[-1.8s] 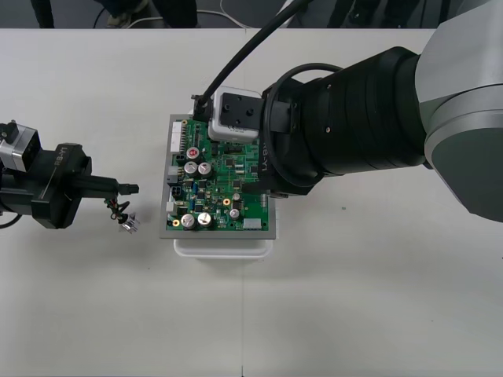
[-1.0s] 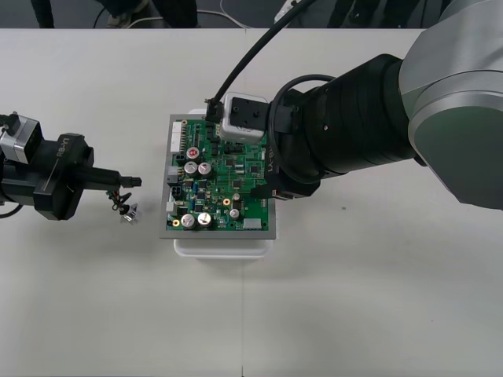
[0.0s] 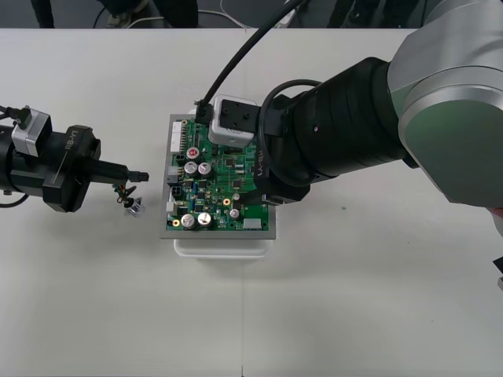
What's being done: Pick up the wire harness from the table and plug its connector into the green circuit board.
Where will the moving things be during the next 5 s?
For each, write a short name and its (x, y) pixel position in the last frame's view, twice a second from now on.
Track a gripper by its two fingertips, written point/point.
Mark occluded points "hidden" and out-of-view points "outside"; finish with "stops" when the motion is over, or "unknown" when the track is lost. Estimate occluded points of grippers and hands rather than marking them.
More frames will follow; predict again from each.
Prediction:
black wire harness: (130, 192) (138, 193) (146, 193) (147, 193) (149, 194) stops
robot's left gripper: (122, 180)/(122, 179) (132, 179)/(132, 178) (137, 182)/(137, 181) stops
robot's right gripper: (245, 193)/(249, 130) (240, 191)/(246, 130) (234, 190)/(240, 130) stops

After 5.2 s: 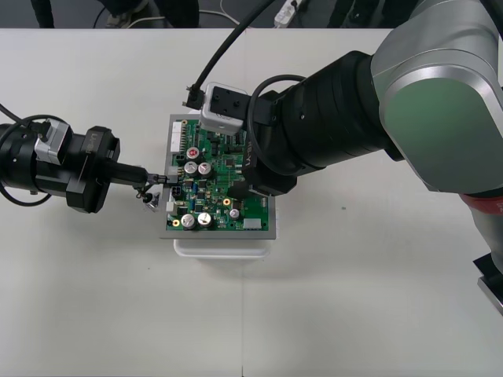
robot's left gripper: (141, 182)/(141, 182) (140, 182)/(140, 181) (143, 183)/(143, 182) (145, 183)/(145, 183) (148, 183)/(148, 183) (149, 183)/(149, 182) stops

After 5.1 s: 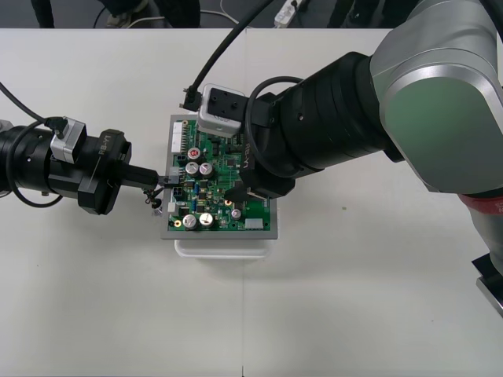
robot's left gripper: (152, 185)/(152, 184) (150, 187)/(152, 181) (123, 207)/(142, 153) (97, 200)/(116, 145) (80, 180)/(97, 126) (66, 177)/(82, 117) (69, 154)/(78, 91) (82, 152)/(86, 82) (77, 146)/(74, 77) (85, 149)/(80, 83) (99, 166)/(99, 106)
robot's right gripper: (230, 189)/(237, 129) (230, 189)/(237, 129) (230, 190)/(237, 129) (230, 190)/(237, 129) (236, 182)/(243, 122) (275, 173)/(277, 112) (321, 169)/(320, 107) (354, 191)/(353, 130) (362, 199)/(360, 139) (361, 200)/(359, 140) (374, 190)/(375, 131)

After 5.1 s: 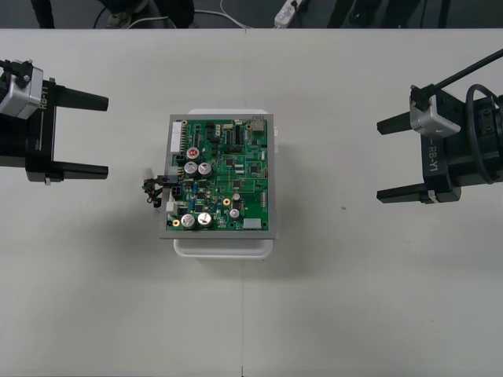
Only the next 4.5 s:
robot's left gripper: (103, 171)/(105, 111) (114, 183)/(120, 123) stops
robot's right gripper: (377, 189)/(377, 130) (380, 190)/(379, 129) (386, 190)/(384, 130) stops

